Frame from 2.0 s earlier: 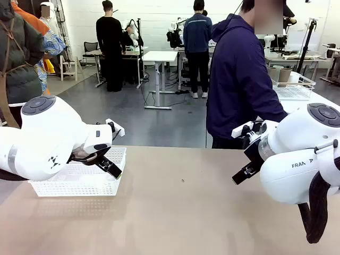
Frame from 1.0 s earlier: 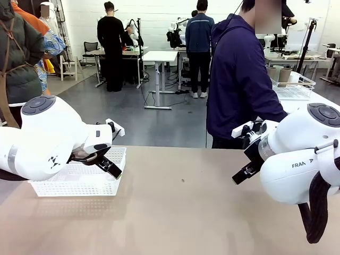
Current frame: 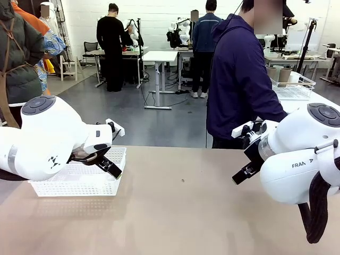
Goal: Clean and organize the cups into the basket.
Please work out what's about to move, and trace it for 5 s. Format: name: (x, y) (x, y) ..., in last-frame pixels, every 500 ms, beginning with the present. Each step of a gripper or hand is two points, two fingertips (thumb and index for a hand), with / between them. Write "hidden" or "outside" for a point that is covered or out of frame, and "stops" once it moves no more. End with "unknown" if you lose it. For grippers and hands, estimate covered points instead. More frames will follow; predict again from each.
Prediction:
tan cup: (271, 76) (271, 76) (271, 76) hidden hidden hidden hidden hidden (279, 53) hidden hidden
blue cloth: hidden hidden hidden hidden (303, 119) (294, 103) (292, 63) (289, 66) (293, 61) (291, 65) (282, 79)
hand on the left: outside outside outside outside (284, 114)/(288, 114) outside (295, 49)/(300, 47) outside (278, 55)/(283, 40) outside outside
hand on the right: outside outside outside outside (324, 118)/(330, 118) (304, 76)/(310, 76) outside outside outside outside outside
robot's left gripper: (118, 176)/(101, 164) (116, 177)/(100, 165) (99, 166)/(81, 151) (100, 165)/(82, 152) (92, 139)/(86, 141) (41, 132)/(49, 152) (17, 134)/(19, 155) (10, 135)/(11, 156) stops
robot's right gripper: (253, 169)/(235, 181) (255, 167)/(236, 178) (294, 151)/(271, 162) (294, 152)/(271, 162) (298, 153)/(290, 143) outside outside outside stops

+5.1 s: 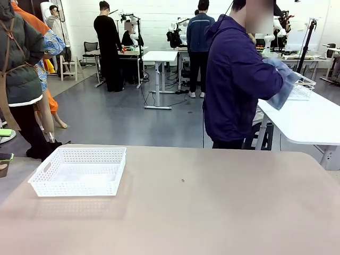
tan cup: hidden hidden hidden hidden hidden hidden (297, 72) (294, 76) (292, 86) (283, 112) (257, 170)
blue cloth: (280, 81) (285, 86) (287, 88) (289, 85) (293, 80) (292, 88) (291, 85) (300, 103) (303, 114) stops
hand on the left: outside outside (279, 73)/(285, 70) (279, 71)/(287, 67) (281, 68)/(290, 62) (289, 71)/(298, 68) (293, 64)/(305, 65) (289, 73)/(302, 66) (288, 83)/(304, 73) (298, 94)/(309, 92) (299, 103)/(309, 101)
hand on the right: outside (279, 73)/(283, 75) (285, 77)/(290, 80) (285, 78)/(291, 80) (288, 79)/(294, 81) (290, 82)/(295, 85) (287, 83)/(292, 84) (295, 100)/(298, 103) (296, 106)/(299, 111) (281, 114)/(286, 122) (248, 152)/(250, 170)

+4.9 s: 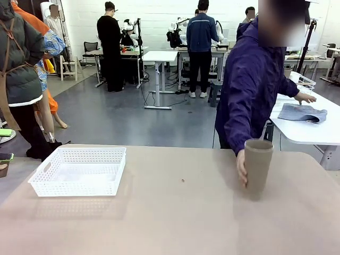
tan cup: (257, 169) (258, 175) (258, 182) (258, 185) stops
blue cloth: (303, 114) (301, 113) (298, 112) (290, 110) (291, 80) (299, 70) (302, 69) (296, 74) (293, 80) (293, 83) (293, 83)
hand on the left: (301, 104)/(311, 101) (292, 103)/(301, 100) (283, 102)/(291, 99) (276, 96)/(282, 94) (291, 71)/(295, 71) outside (286, 58)/(291, 54) (291, 62)/(300, 58) (280, 69)/(284, 68) (278, 71)/(284, 70) (281, 70)/(286, 69)
hand on the right: (245, 155)/(246, 175) (260, 138)/(262, 152) (275, 122)/(277, 130) (278, 108)/(279, 113) (295, 80)/(299, 81) (297, 65)/(302, 63) (297, 62)/(301, 59) outside outside outside outside
robot's left gripper: (10, 134)/(11, 156) (10, 134)/(11, 156) (10, 134)/(11, 155) (18, 125)/(5, 136) (38, 146)/(14, 142) (44, 157)/(19, 153) (47, 162)/(24, 159) (56, 169)/(35, 169) stops
robot's right gripper: outside outside outside outside (332, 159)/(337, 166) (334, 159)/(339, 167) (325, 161)/(330, 173) (300, 174)/(312, 193) (283, 171)/(296, 187) (268, 174)/(283, 189) (270, 173)/(284, 189)

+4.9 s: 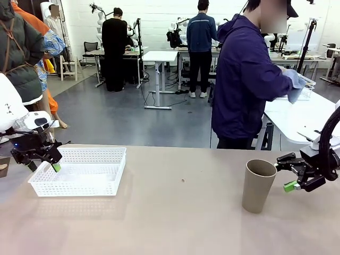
tan cup: (258, 185) (258, 185) (258, 185) (258, 185) (257, 187) (252, 185) (246, 182) (246, 183) (249, 186) stops
blue cloth: (293, 83) (294, 81) (300, 81) (303, 81) (301, 84) (305, 84) (305, 87) (303, 90) (303, 89) (299, 89) (295, 88)
hand on the left: (281, 70)/(286, 69) outside (283, 77)/(288, 71) (285, 75)/(294, 66) (289, 74)/(301, 66) (291, 74)/(305, 65) (298, 74)/(314, 70) (300, 76)/(317, 74) (299, 76)/(317, 74) (299, 76)/(313, 77) (300, 72)/(314, 73)
robot's left gripper: (57, 170)/(35, 171) (53, 170)/(29, 171) (52, 176)/(28, 176) (52, 178)/(28, 178) (51, 181)/(27, 180) (50, 182)/(27, 181) (49, 183)/(25, 182) (49, 182)/(26, 181) (49, 181)/(25, 181) (48, 183)/(29, 183) (42, 184)/(37, 184)
robot's right gripper: (270, 173)/(284, 189) (268, 173)/(282, 189) (263, 177)/(277, 193) (260, 184)/(274, 200) (255, 184)/(272, 201) (246, 178)/(261, 194) (239, 178)/(254, 195) (239, 179)/(254, 195) (237, 184)/(255, 200) (237, 190)/(248, 199) (236, 189)/(247, 199)

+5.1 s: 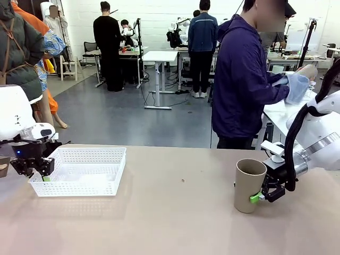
white perforated basket: (80, 173) (78, 174) (83, 171) (108, 164) (127, 174) (145, 176) (162, 178) (167, 178) stops
tan cup: (249, 185) (249, 185) (249, 182) (273, 144) (301, 120) (299, 121) (297, 123) (294, 124) (291, 123) (267, 128) (229, 135)
brown cup: (304, 78) hidden hidden (308, 69) (302, 70) (300, 70) (297, 71) hidden hidden hidden hidden
blue cloth: (294, 88) (298, 83) (299, 83) (297, 88) (287, 80) (290, 80) (292, 80) (293, 80) (294, 81) (297, 82) (300, 81)
hand on the left: (301, 71)/(314, 72) (311, 73)/(321, 75) (314, 75)/(322, 78) (300, 65)/(316, 68) (305, 69)/(314, 73) (300, 67)/(311, 70) (295, 66)/(307, 67) outside outside outside outside
robot's left gripper: (46, 183)/(33, 182) (40, 181)/(38, 181) (43, 179)/(42, 179) (69, 172)/(67, 172) (88, 177)/(87, 177) (108, 177)/(107, 177) (125, 181)/(123, 181) (130, 182)/(129, 182) stops
robot's right gripper: (237, 191)/(245, 198) (235, 187)/(250, 200) (236, 184)/(250, 197) (255, 148)/(267, 161) (282, 123)/(293, 136) (279, 127)/(290, 140) (279, 127)/(290, 139) (279, 127)/(290, 139) (279, 127)/(290, 139) (238, 114)/(240, 125) (203, 130)/(200, 140)

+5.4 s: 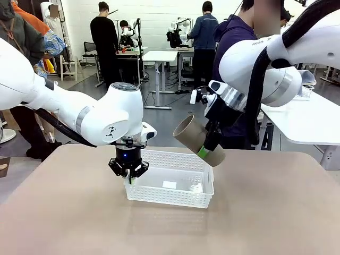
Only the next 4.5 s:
tan cup: (199, 141) (198, 143) (193, 149) (186, 162) (183, 170) (183, 173) (185, 182) stops
brown cup: hidden hidden hidden hidden hidden hidden hidden (292, 104) (293, 105) (297, 108)
blue cloth: (303, 81) (298, 87) (303, 93) (310, 107) (306, 117) (303, 117) (307, 117) (309, 114) stops
hand on the left: outside outside outside outside outside outside outside (301, 98)/(307, 96) outside (283, 106)/(290, 104)
hand on the right: outside outside outside (307, 107)/(311, 110) outside outside (291, 112)/(294, 115) (293, 106)/(299, 108) outside (293, 112)/(303, 115)
robot's right gripper: (200, 145)/(199, 155) (201, 143)/(199, 154) (195, 152)/(194, 164) (188, 166)/(187, 179) (184, 171)/(184, 183) (185, 175)/(185, 187) (185, 170)/(185, 183) (193, 157)/(197, 171) (248, 142)/(259, 162) (281, 153)/(294, 173)

